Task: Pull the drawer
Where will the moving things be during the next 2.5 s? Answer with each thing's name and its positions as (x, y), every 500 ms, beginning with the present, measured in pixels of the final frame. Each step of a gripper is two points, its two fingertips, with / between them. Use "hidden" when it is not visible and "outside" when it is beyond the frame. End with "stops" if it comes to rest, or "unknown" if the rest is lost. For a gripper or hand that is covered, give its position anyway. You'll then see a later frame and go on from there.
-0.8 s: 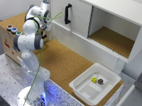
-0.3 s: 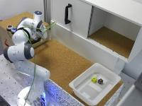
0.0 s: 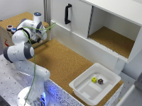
wooden drawer with black handle: (36, 40) (37, 40) (38, 41) (40, 42) (41, 43) (41, 43)
gripper: (42, 39)/(36, 35) (43, 39)/(37, 35) (44, 40)/(39, 36) (45, 41)/(40, 36) (45, 41)/(40, 37) (44, 40)/(39, 35)

